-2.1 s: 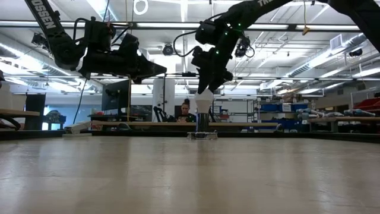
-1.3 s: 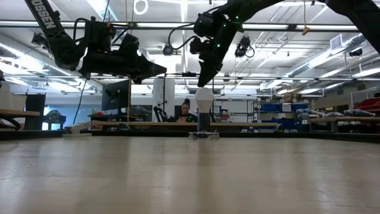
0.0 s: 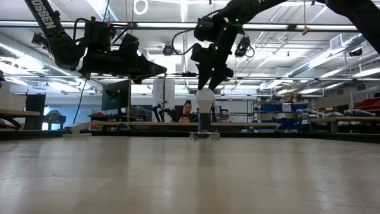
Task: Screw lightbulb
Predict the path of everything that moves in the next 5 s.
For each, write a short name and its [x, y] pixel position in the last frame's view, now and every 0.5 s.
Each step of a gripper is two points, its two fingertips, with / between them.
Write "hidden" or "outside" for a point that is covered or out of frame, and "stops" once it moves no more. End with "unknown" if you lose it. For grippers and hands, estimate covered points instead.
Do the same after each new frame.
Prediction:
robot's right gripper: [199, 89]/[208, 92] [202, 87]/[201, 86] [202, 93]/[204, 93] [201, 91]/[209, 94] [200, 84]/[201, 85] [204, 91]/[203, 90] [205, 91]/[204, 91] [203, 94]/[207, 96] [197, 88]/[205, 90] [202, 87]/[202, 87] [205, 94]/[205, 94]

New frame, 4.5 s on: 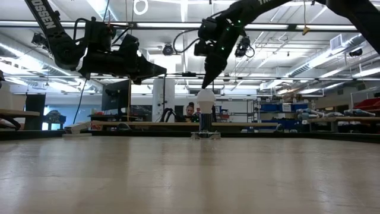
robot's right gripper: [202, 87]/[202, 87] [205, 94]/[205, 94] [204, 95]/[212, 98] [195, 80]/[198, 81] [201, 84]/[204, 83] [199, 88]/[200, 88] [199, 94]/[202, 94] [199, 92]/[207, 95] [200, 89]/[201, 89] [199, 93]/[203, 95] [198, 91]/[207, 94]

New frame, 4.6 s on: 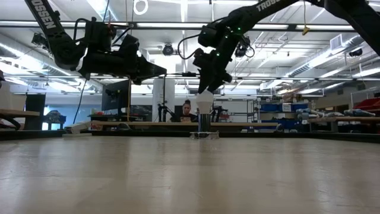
robot's left gripper: [167, 71]/[167, 71] [167, 71]/[167, 71] [167, 71]/[167, 71] [167, 71]/[167, 71] [167, 75]/[167, 74] [167, 84]/[167, 84] stops
robot's right gripper: [200, 94]/[207, 96] [195, 87]/[202, 89] [202, 93]/[203, 93] [200, 94]/[208, 96] [195, 81]/[202, 82] [199, 84]/[199, 84] [204, 93]/[205, 94] [203, 96]/[211, 98] [199, 85]/[199, 85] [202, 93]/[203, 93] [202, 92]/[209, 94]

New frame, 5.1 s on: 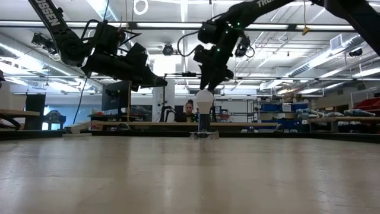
robot's right gripper: [201, 89]/[208, 91] [207, 84]/[208, 85] [210, 74]/[210, 74] [222, 78]/[222, 78] [228, 79]/[228, 79] [227, 80]/[227, 80] [225, 79]/[226, 79] [213, 70]/[215, 71] [205, 67]/[212, 71] [200, 80]/[208, 83] [197, 95]/[208, 97]

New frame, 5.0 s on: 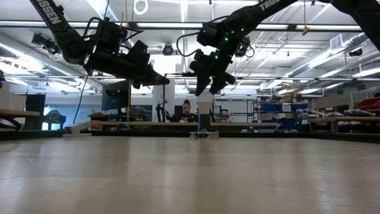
robot's right gripper: [197, 95]/[208, 97] [199, 95]/[206, 96] [201, 93]/[204, 92] [199, 89]/[211, 92] [200, 93]/[211, 96] [203, 94]/[204, 93] [199, 87]/[207, 88] [197, 90]/[207, 92] [197, 92]/[207, 94] [198, 99]/[203, 100] [200, 93]/[205, 94]

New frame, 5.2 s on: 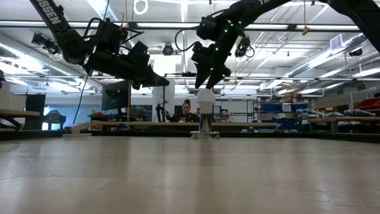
white lightbulb: [205, 102] [206, 102] [208, 102] [208, 102] [210, 102] [210, 102] [210, 102] [211, 102] stops
bulb socket with base: [205, 128] [205, 128] [207, 128] [207, 128] [209, 128] [209, 128] [210, 128] stops
robot's right gripper: [196, 87]/[206, 89] [199, 93]/[211, 95] [204, 94]/[206, 93] [201, 86]/[205, 86] [204, 92]/[212, 93] [206, 95]/[207, 94] [207, 90]/[207, 89] [201, 81]/[206, 79] [205, 86]/[213, 86] [204, 98]/[213, 98] [213, 100]/[211, 97]

